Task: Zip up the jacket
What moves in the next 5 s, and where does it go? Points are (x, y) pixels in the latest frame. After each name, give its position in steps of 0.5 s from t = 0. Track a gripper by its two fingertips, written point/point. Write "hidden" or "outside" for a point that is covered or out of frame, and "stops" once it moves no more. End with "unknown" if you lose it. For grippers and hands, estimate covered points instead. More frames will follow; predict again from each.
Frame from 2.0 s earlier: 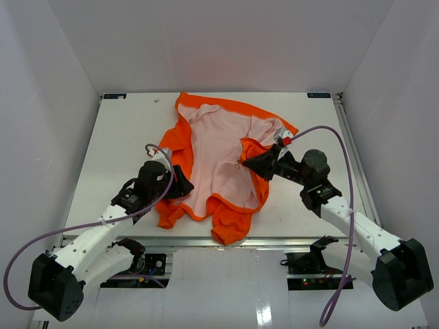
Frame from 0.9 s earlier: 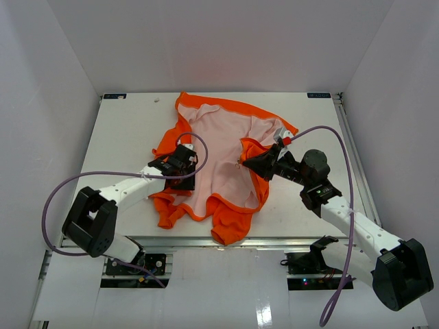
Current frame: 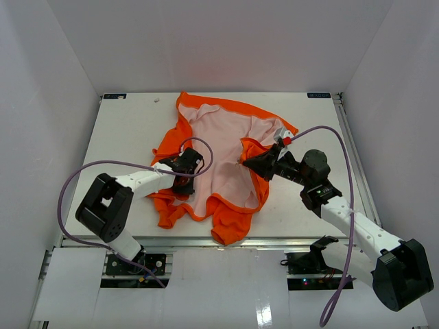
orange jacket: (221, 163) (221, 163) (221, 164) (222, 167) (223, 170) stops
robot's left gripper: (182, 192)/(187, 192) (183, 179)/(183, 179) (193, 176)/(193, 176) (202, 172)/(202, 172) (198, 174)/(198, 174) stops
robot's right gripper: (243, 161)/(243, 161) (243, 161)/(243, 161) (242, 162)/(242, 162) (228, 175)/(228, 175) (220, 181)/(220, 181) (215, 180)/(215, 180) (209, 181)/(209, 181) (207, 182)/(207, 182) (207, 181)/(207, 181) stops

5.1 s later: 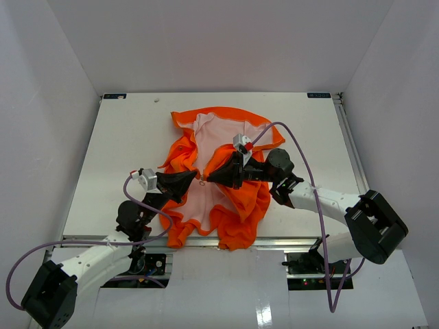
robot's left gripper: (196, 171)/(196, 171) (196, 170)/(196, 170) (196, 171)/(196, 171) (201, 174)/(201, 174) (204, 173)/(204, 173) (205, 171)/(209, 177) (205, 174)/(209, 179) (208, 176)/(208, 176) (210, 176)/(210, 176) (210, 177)/(210, 177) (210, 180)/(210, 180)

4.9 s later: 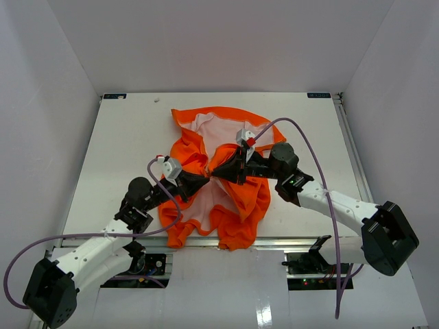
robot's right gripper: (211, 172)/(211, 172) (213, 164)/(220, 152) (220, 182)/(228, 161) (213, 190)/(222, 170) (212, 190)/(222, 172) (212, 194)/(219, 177) (211, 192)/(217, 177) (209, 189)/(217, 173) (209, 190)/(216, 175) stops

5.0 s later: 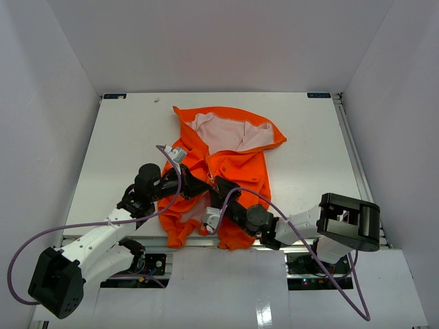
robot's left gripper: (211, 186)/(211, 186) (211, 185)/(211, 185) (211, 185)/(211, 185) (211, 185)/(211, 185) (211, 185)/(211, 185) (211, 185)/(211, 185) (211, 185)/(211, 185) (212, 181)/(212, 181) (212, 181)/(212, 181) (208, 184)/(208, 184) (193, 171)/(193, 171)
robot's right gripper: (209, 188)/(215, 177) (209, 187)/(214, 177) (215, 187)/(219, 178) (215, 186)/(219, 180) (214, 186)/(217, 180) (211, 186)/(214, 181) (213, 183)/(213, 183) (212, 167)/(212, 167) (212, 160)/(212, 160) (224, 131)/(224, 131) (253, 95)/(253, 95)

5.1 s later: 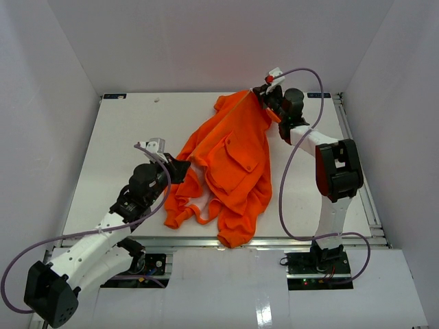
robot's left gripper: (188, 161)/(188, 161) (168, 134)/(168, 134) (166, 138)/(176, 137) (200, 123)/(213, 132) (220, 134)/(230, 146) (223, 134)/(231, 144) (233, 132)/(237, 144) (238, 148)/(238, 148) (233, 146)/(233, 146) (231, 141)/(231, 141) (225, 125)/(225, 125)
robot's right gripper: (256, 88)/(256, 88) (264, 88)/(264, 88) (242, 110)/(242, 110) (243, 133)/(243, 133) (244, 136)/(244, 136) (245, 139)/(245, 139) (245, 140)/(245, 140) (243, 140)/(243, 140) (256, 131)/(256, 131) (272, 118)/(272, 118) (277, 109)/(277, 109)

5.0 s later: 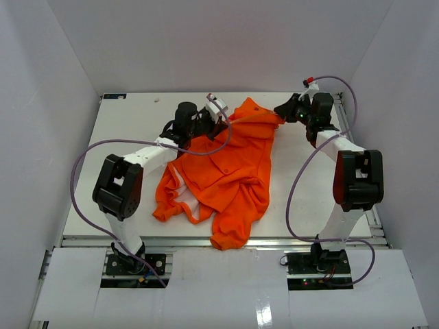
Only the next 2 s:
robot's left gripper: (225, 125)/(225, 125) (208, 119)/(208, 119) (206, 110)/(221, 119) (202, 121)/(218, 129) (194, 152)/(209, 165)
robot's right gripper: (277, 109)/(277, 109) (310, 99)/(310, 99) (276, 102)/(291, 102) (244, 121)/(263, 120) (244, 164)/(267, 159)

